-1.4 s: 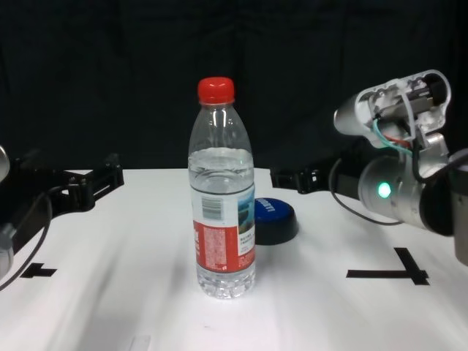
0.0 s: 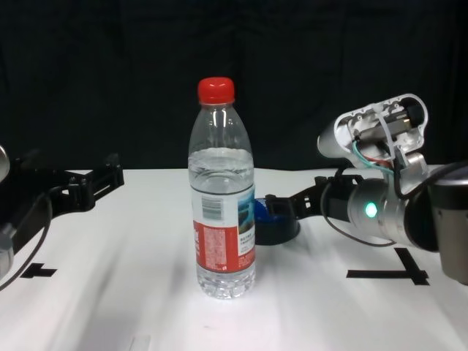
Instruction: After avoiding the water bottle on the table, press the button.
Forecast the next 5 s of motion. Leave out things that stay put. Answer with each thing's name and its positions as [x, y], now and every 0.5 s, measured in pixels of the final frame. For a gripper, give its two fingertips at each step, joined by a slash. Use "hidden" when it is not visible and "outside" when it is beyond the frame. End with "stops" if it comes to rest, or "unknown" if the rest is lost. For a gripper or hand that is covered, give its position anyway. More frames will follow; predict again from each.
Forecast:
robot's right gripper: [269, 192]/[316, 177] [270, 198]/[318, 183] [270, 186]/[318, 172] [272, 160]/[321, 147] [280, 144]/[331, 131] [292, 140]/[345, 129] [302, 144]/[357, 132] [310, 154]/[368, 142] [319, 163]/[378, 151] [328, 173]/[388, 160] [335, 177]/[398, 164]

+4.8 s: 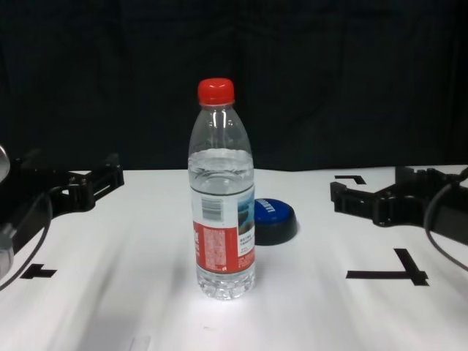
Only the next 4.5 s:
robot's right gripper: [333, 176]/[395, 164] [334, 175]/[398, 163] [319, 177]/[384, 163] [303, 184]/[368, 169] [298, 190]/[364, 173] stops

